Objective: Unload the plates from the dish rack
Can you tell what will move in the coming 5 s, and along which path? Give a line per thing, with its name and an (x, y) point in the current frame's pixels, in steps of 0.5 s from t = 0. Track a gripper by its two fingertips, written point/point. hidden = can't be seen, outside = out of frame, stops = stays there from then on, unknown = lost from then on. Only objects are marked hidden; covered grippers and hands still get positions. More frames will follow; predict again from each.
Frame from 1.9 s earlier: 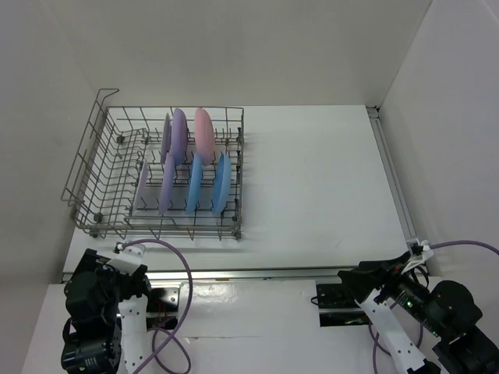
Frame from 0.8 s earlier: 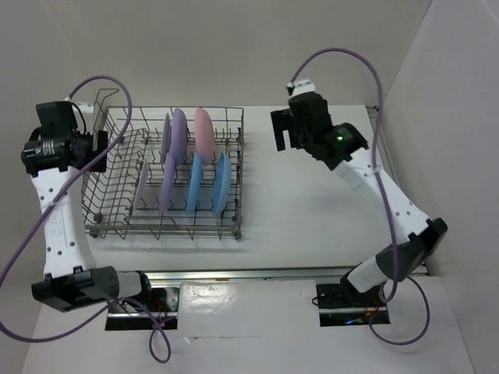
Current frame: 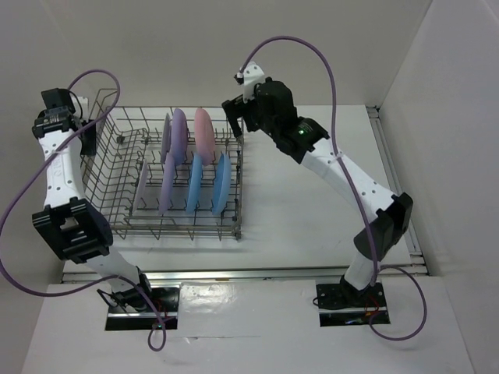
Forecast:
blue plate: (221, 184) (221, 184) (221, 184) (221, 184) (221, 178) (230, 155) (275, 145) (287, 153) (279, 162) stops
robot's left gripper: (66, 154)/(88, 154) (77, 168)/(96, 168) (77, 166)/(95, 166) stops
robot's right gripper: (230, 118)/(256, 104) (211, 160)/(237, 156) (210, 175)/(233, 173) (217, 173)/(227, 173) (222, 170)/(230, 169) (239, 145)/(243, 145) (309, 132)/(312, 134) (306, 162)/(308, 164) (293, 157)/(301, 168) (259, 129)/(281, 135) (180, 163)/(205, 158)

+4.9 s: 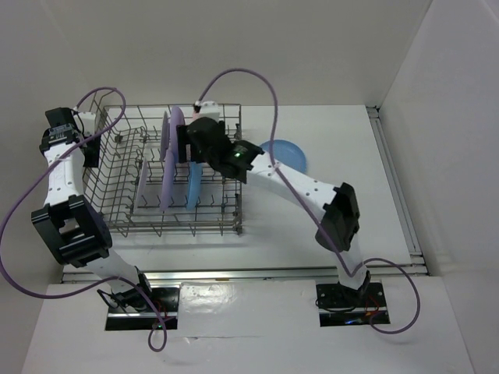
blue plate: (194, 179) (193, 179) (193, 178) (199, 159) (285, 127) (284, 143) (279, 154) (280, 159) stops
robot's left gripper: (76, 163)/(93, 165) (76, 163)/(94, 164) (77, 161)/(95, 163) (77, 161)/(95, 163) (77, 161)/(94, 163) (75, 165)/(93, 167) (73, 167)/(92, 168) (71, 166)/(90, 168) (72, 166)/(90, 168) (72, 165)/(90, 167) (66, 117)/(95, 122)
robot's right gripper: (182, 149)/(207, 145) (187, 179)/(205, 177) (191, 178)/(200, 177) (209, 160)/(214, 159) (293, 125)/(297, 126) (298, 142)/(301, 144) (290, 152)/(293, 154) (288, 157)/(301, 165) (303, 153)/(318, 158) (291, 168)/(299, 170) (285, 147)/(297, 150)

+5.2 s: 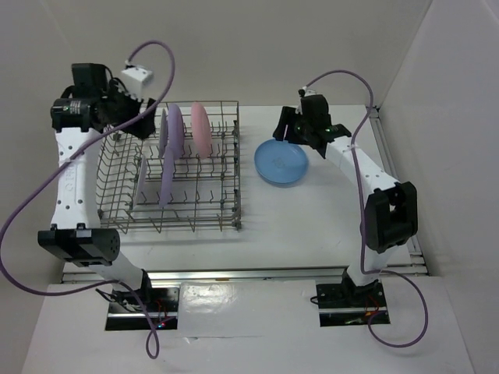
purple plate: (167, 177) (167, 177) (167, 177) (162, 151) (176, 141) (218, 140) (242, 142) (256, 136) (286, 136) (283, 156) (283, 159)
robot's left gripper: (132, 118)/(154, 129) (168, 168)/(180, 175) (170, 175)/(176, 177) (168, 155)/(171, 156) (185, 151)/(188, 153) (213, 164)/(213, 168) (235, 166)/(235, 169) (237, 148)/(237, 175) (188, 142)/(206, 165) (156, 144)/(179, 162) (143, 140)/(169, 156)
robot's right gripper: (274, 135)/(289, 137) (240, 152)/(254, 153) (233, 161)/(246, 163) (231, 164)/(244, 167) (257, 144)/(271, 150) (283, 118)/(295, 122) (259, 137)/(263, 137) (270, 134)/(271, 134) (310, 134)/(312, 135) (301, 157)/(302, 158) (297, 155)/(314, 161)

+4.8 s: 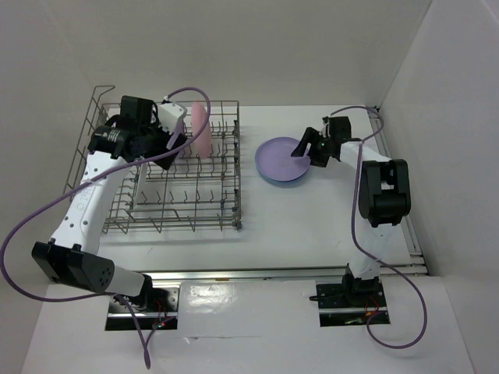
white plate with green rim: (140, 181) (140, 181) (140, 181) (139, 179) (134, 146) (185, 139) (209, 140) (228, 142) (274, 134) (282, 189) (280, 220)
robot's left gripper: (147, 143)/(172, 159) (136, 145)/(161, 158) (134, 162)/(155, 170) (145, 180)/(145, 180) (138, 147)/(140, 147) (183, 148)/(184, 150) (221, 152)/(221, 153) (227, 151)/(227, 152) (221, 132)/(228, 160) (154, 133)/(180, 147) (157, 141)/(182, 153)
robot's right gripper: (292, 155)/(306, 162) (306, 155)/(323, 157) (283, 162)/(286, 163) (282, 155)/(285, 156) (279, 145)/(283, 145) (281, 109)/(295, 114) (248, 123)/(257, 126) (251, 134)/(251, 134) (283, 132)/(283, 132) (298, 194)/(298, 194) (294, 214)/(294, 214)

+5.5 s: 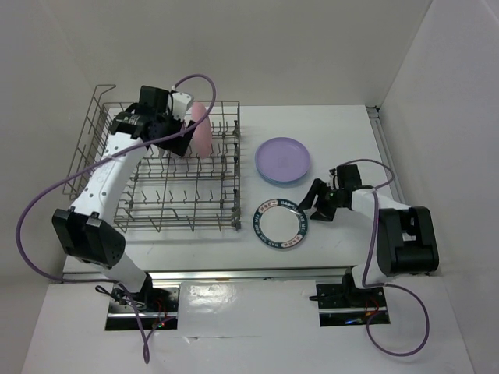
pink plate: (201, 130) (201, 130) (205, 129) (212, 137) (208, 135) (191, 124) (189, 114) (226, 95) (254, 120) (258, 129) (274, 132)
purple plate: (176, 131) (176, 131) (176, 131) (184, 137) (180, 135) (168, 130) (162, 127) stops
small gray-white plate: (163, 133) (163, 133) (163, 133) (170, 138) (167, 137) (156, 132) (150, 129) stops
wire dish rack: (156, 162) (156, 162) (156, 162) (160, 169) (157, 166) (147, 160) (141, 157) stops
robot's left gripper: (161, 138)/(186, 149) (187, 123)/(206, 129) (202, 125)/(210, 126) (208, 130)/(215, 131) (201, 129)/(209, 131) (184, 121)/(191, 121) (185, 110)/(189, 109) (232, 110)/(234, 113) (255, 153)/(254, 156) (259, 156)/(258, 158) (248, 133)/(260, 160)
robot's right gripper: (298, 208)/(311, 216) (311, 180)/(326, 189) (310, 175)/(326, 184) (310, 161)/(326, 169) (311, 156)/(327, 164) (311, 156)/(328, 164) (308, 155)/(325, 162) (296, 115)/(315, 122) (287, 116)/(303, 121) (282, 137)/(282, 137) (306, 131)/(307, 131)

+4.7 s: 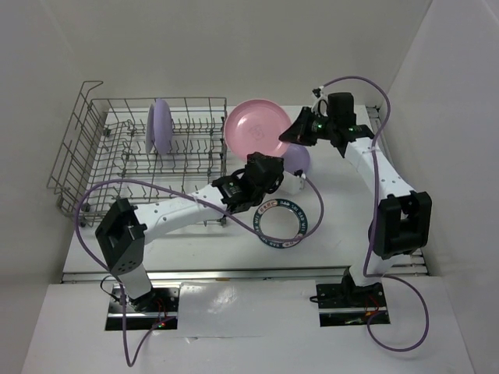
pink plate: (258, 131) (285, 133) (290, 142) (288, 150) (282, 158) stops
robot's left gripper: (258, 153)/(258, 165) (221, 139)/(236, 162) (169, 133)/(192, 147) (163, 136)/(187, 148) (163, 137)/(187, 149) (161, 137)/(185, 148) (160, 124)/(181, 129) (153, 123)/(175, 128) (128, 116)/(153, 117) (149, 125)/(156, 125) (148, 122)/(160, 123)
robot's right gripper: (282, 137)/(283, 138) (311, 136)/(312, 137) (309, 149)/(311, 150) (306, 158)/(307, 159) (293, 157)/(306, 163) (307, 149)/(324, 153) (288, 153)/(304, 155) stops

